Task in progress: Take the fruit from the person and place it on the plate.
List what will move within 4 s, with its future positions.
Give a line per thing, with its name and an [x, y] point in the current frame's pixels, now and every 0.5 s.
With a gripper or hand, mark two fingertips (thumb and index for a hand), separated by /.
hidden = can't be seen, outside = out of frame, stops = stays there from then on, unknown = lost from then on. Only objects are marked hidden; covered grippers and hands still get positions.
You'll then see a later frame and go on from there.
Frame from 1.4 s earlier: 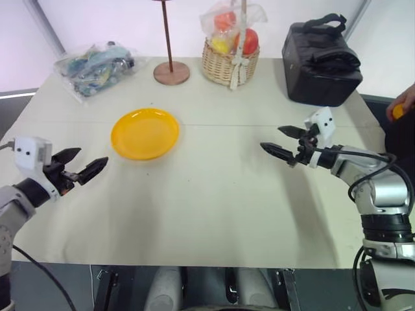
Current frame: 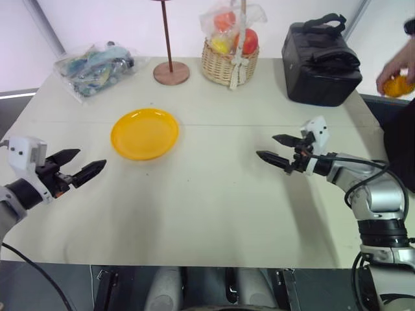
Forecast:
orange toy fruit: [398, 86] [186, 63] [141, 87] [137, 90] [132, 88] [126, 87] [126, 103] [134, 124] [138, 143]
left gripper: [80, 150]/[106, 160] [83, 150]/[109, 160] [84, 148]/[110, 158] [84, 137]/[111, 147] [95, 115]/[124, 124] [107, 93]/[137, 100] [114, 94]/[142, 102] [121, 101]/[147, 109] [114, 98]/[141, 108]
right gripper: [272, 137]/[256, 152] [271, 137]/[255, 152] [266, 132]/[251, 148] [252, 110]/[242, 130] [249, 113]/[237, 133] [245, 117]/[233, 137] [244, 119]/[231, 139] [243, 121]/[230, 141] [243, 123]/[229, 143]
person's hand: [410, 82]/[382, 94] [186, 51]/[191, 47] [137, 79]/[145, 76] [134, 82]/[142, 78] [129, 78]/[138, 77] [124, 74]/[135, 77] [181, 79]/[181, 92] [300, 106]/[292, 110] [396, 128]/[380, 124]

